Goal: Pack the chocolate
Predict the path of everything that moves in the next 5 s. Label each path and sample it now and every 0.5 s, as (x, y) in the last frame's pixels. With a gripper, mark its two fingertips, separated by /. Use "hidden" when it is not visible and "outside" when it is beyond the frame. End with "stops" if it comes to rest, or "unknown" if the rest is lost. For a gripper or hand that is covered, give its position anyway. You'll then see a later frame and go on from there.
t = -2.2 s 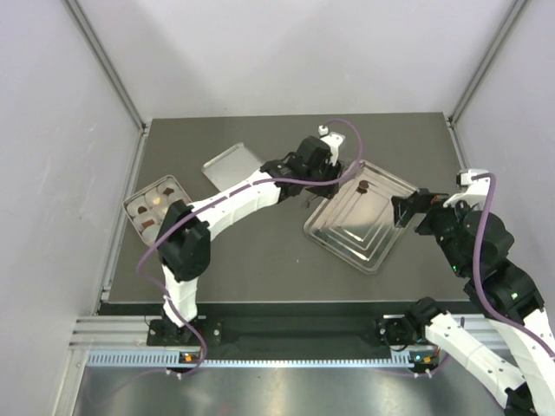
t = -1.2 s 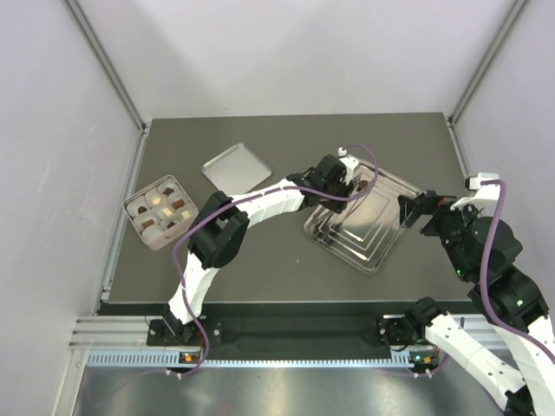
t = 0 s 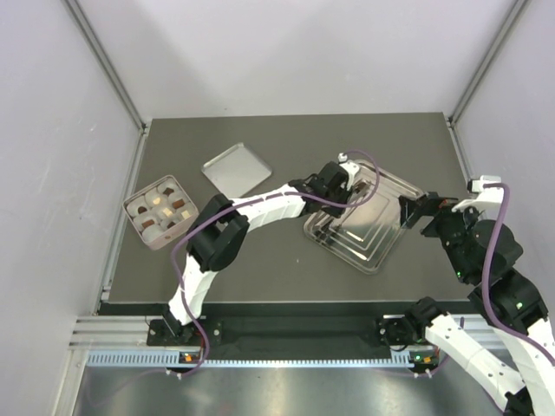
metal tongs: (340, 206) (302, 184) (235, 186) (169, 210) (162, 229) (162, 237) (162, 236) (162, 231) (166, 215) (202, 195) (259, 203)
dark round chocolate: (362, 185) hidden hidden hidden hidden hidden hidden hidden hidden (154, 235) hidden
robot's left gripper: (336, 206)/(344, 211) (319, 179)/(328, 182) (207, 183)/(217, 179) (159, 222)/(168, 215) (160, 244)/(169, 238) (160, 249)/(170, 243) (161, 249)/(170, 243) (160, 249)/(171, 241) (154, 227)/(166, 218) (207, 189)/(220, 184) (252, 208)/(266, 207)
robot's right gripper: (402, 195)/(439, 198) (400, 199)/(435, 201) (389, 206)/(423, 205) (368, 208)/(399, 203) (359, 214)/(388, 207) (361, 215)/(391, 207) (363, 214)/(393, 206) (365, 213)/(395, 205) (366, 212)/(397, 204) (377, 206)/(410, 202) (388, 205)/(424, 208)

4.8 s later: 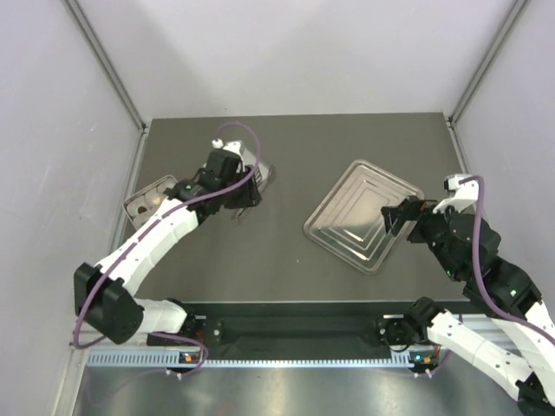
metal tongs: (256, 194) (266, 218) (274, 236) (275, 237) (285, 232) stops
pink tin lid with rabbit picture: (237, 172) (237, 172) (237, 172) (237, 172) (237, 172) (237, 172) (237, 172) (236, 172) (231, 175) (237, 168) (267, 167)
robot's left gripper: (247, 200)/(260, 198) (255, 228)/(269, 228) (260, 242)/(279, 244) (260, 244)/(281, 245) (270, 223)/(298, 222) (243, 175)/(267, 178) (236, 184)/(251, 188) (241, 190)/(252, 193) (247, 190)/(247, 190) (255, 168)/(255, 168) (273, 179)/(273, 179)
robot's right gripper: (384, 207)/(419, 207) (382, 208)/(417, 212) (374, 212)/(409, 214) (364, 204)/(400, 204) (362, 199)/(397, 199) (362, 200)/(397, 199) (363, 199)/(398, 198) (363, 199)/(397, 198) (361, 199)/(394, 198) (336, 173)/(369, 168) (303, 187)/(313, 159)

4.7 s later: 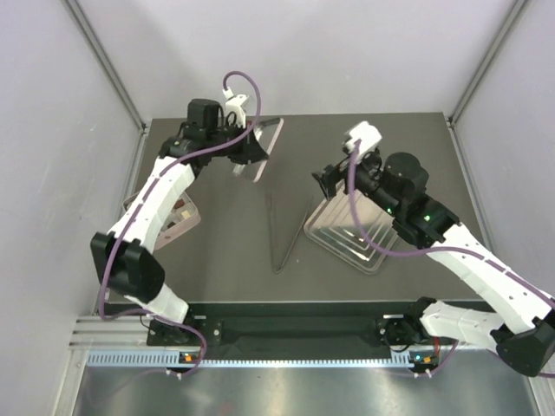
dark round chocolate: hidden hidden hidden hidden hidden hidden (154, 235) (154, 235) (154, 235) (164, 230) (179, 224)
pink tin lid with rabbit picture: (258, 149) (275, 184) (288, 215) (284, 222) (281, 221) (275, 216) (266, 197) (261, 181) (261, 177) (263, 176) (266, 176)
pink tin box of chocolates: (161, 212) (161, 212) (161, 212) (161, 212) (161, 212) (161, 212) (161, 212) (161, 212) (161, 212) (171, 208) (185, 201)
robot's left gripper: (268, 157)/(268, 157) (275, 200)/(275, 200) (286, 223)/(286, 223) (284, 228)/(284, 228) (286, 227)/(286, 227) (283, 179)/(293, 183) (181, 147)/(191, 139) (130, 218)/(139, 207) (129, 234)/(136, 224) (138, 234)/(141, 230) (151, 225)/(152, 224)
robot's right gripper: (314, 172)/(342, 149) (303, 195)/(306, 172) (305, 204)/(305, 180) (310, 223)/(306, 202) (307, 221)/(305, 210) (304, 221)/(303, 218) (293, 206)/(293, 204) (288, 190)/(289, 188) stops

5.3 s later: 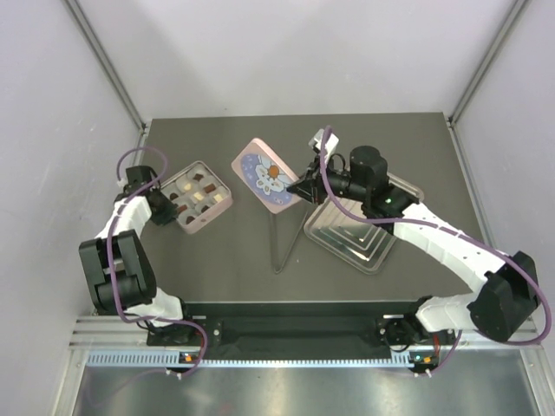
dark round chocolate: (189, 219) (205, 222) (206, 222) hidden hidden hidden hidden hidden hidden hidden hidden
pink tin lid with rabbit picture: (267, 175) (250, 168) (226, 169) (206, 186) (200, 187) (201, 188) (205, 189) (208, 190) (212, 190) (217, 189) (218, 189)
pink tin box of chocolates: (195, 197) (212, 200) (212, 200) (212, 200) (212, 200) (212, 200) (213, 200) (213, 200) (215, 199) stops
robot's left gripper: (176, 217)/(177, 217) (189, 222)/(195, 217) (151, 194)/(163, 180) (164, 197)/(170, 185) (173, 202)/(177, 193) (175, 207)/(179, 198) (180, 212)/(184, 204) (184, 215)/(187, 208) (189, 215)/(192, 208) (194, 212)/(198, 205) (189, 207)/(194, 198)
robot's right gripper: (288, 187)/(290, 185) (271, 177)/(272, 176) (243, 174)/(245, 174) (224, 184)/(225, 184) (220, 183)/(220, 184) (221, 185)/(221, 186) (224, 188)/(224, 189) (227, 187)/(228, 188) (231, 186)/(232, 187) (253, 176)/(255, 179) (262, 171)/(264, 172)

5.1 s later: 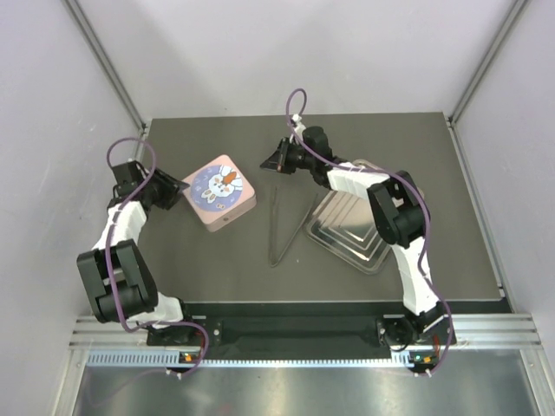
robot's left gripper: (183, 194)/(188, 185) (203, 181)/(205, 176) (204, 174)/(206, 169) (201, 174)/(204, 169) (218, 175)/(221, 170) (225, 181)/(228, 177) (228, 181)/(231, 177) (215, 149)/(217, 147) (200, 175)/(200, 175) (197, 178)/(197, 178) (199, 192)/(199, 192)
robot's right gripper: (260, 167)/(261, 167) (231, 182)/(231, 182) (236, 183)/(236, 183) (235, 196)/(235, 196) (238, 195)/(238, 195) (231, 182)/(231, 182) (249, 187)/(249, 187) (242, 181)/(242, 181) (228, 171)/(228, 171) (231, 174)/(231, 174) (223, 193)/(223, 193)

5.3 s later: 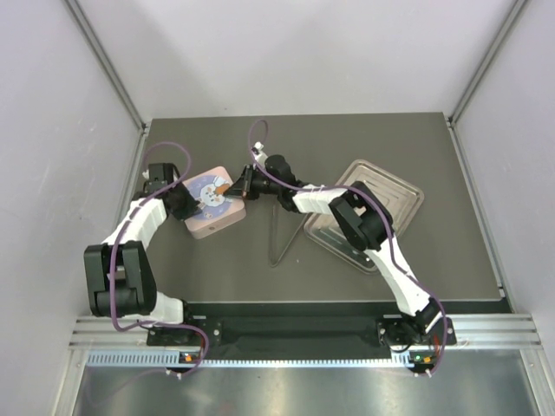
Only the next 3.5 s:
pink tin lid with rabbit picture: (210, 198) (210, 198) (210, 198) (204, 202) (186, 214) stops
pink tin box of chocolates: (211, 204) (211, 204) (211, 204) (205, 207) (187, 219) stops
robot's left gripper: (200, 211)/(200, 211) (193, 182)/(194, 181) (238, 170)/(240, 170) (232, 183)/(234, 183) (213, 186)/(219, 185) (234, 175)/(256, 174) (239, 173)/(258, 175) (235, 170)/(254, 174)
robot's right gripper: (224, 195)/(224, 195) (234, 193)/(235, 193) (267, 193)/(289, 185) (276, 206)/(299, 198) (276, 202)/(298, 193) (314, 183)/(344, 179) (339, 178)/(374, 176) (344, 177)/(380, 175)

